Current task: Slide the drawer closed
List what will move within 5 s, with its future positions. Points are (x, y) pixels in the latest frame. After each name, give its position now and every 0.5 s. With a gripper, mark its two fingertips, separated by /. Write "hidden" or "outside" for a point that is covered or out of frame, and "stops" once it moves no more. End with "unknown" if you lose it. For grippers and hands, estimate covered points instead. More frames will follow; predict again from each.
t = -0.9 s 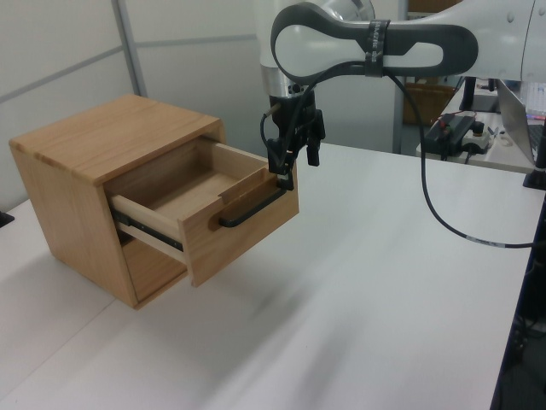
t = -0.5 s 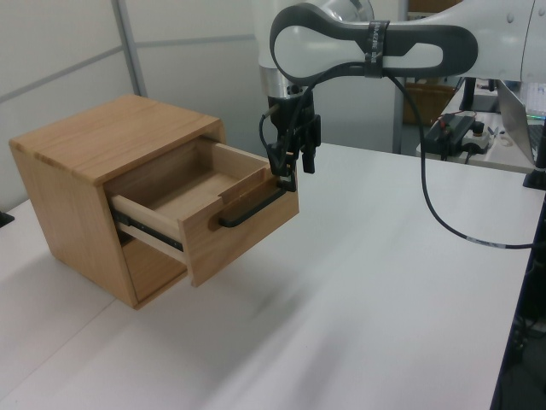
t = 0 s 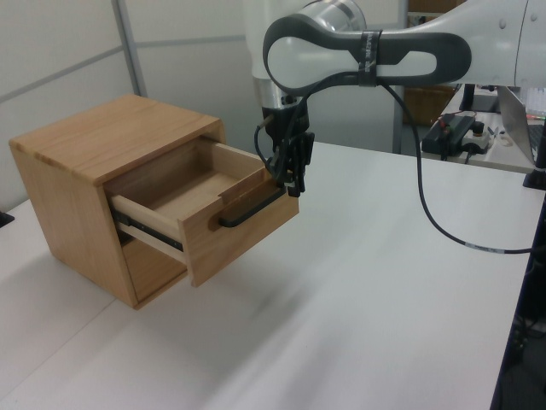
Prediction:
wooden drawer with black handle: (208, 203) (208, 203) (197, 199) (174, 189) (151, 179) (143, 176) stops
gripper: (299, 192)/(294, 197) (284, 216)/(284, 216) (266, 224)/(266, 224) (231, 212)/(230, 212) (196, 195)/(196, 195) (187, 187)/(187, 187) (194, 194)/(194, 194) (246, 218)/(245, 218) (280, 199)/(277, 202) (302, 177)/(287, 193) (308, 166)/(287, 186)

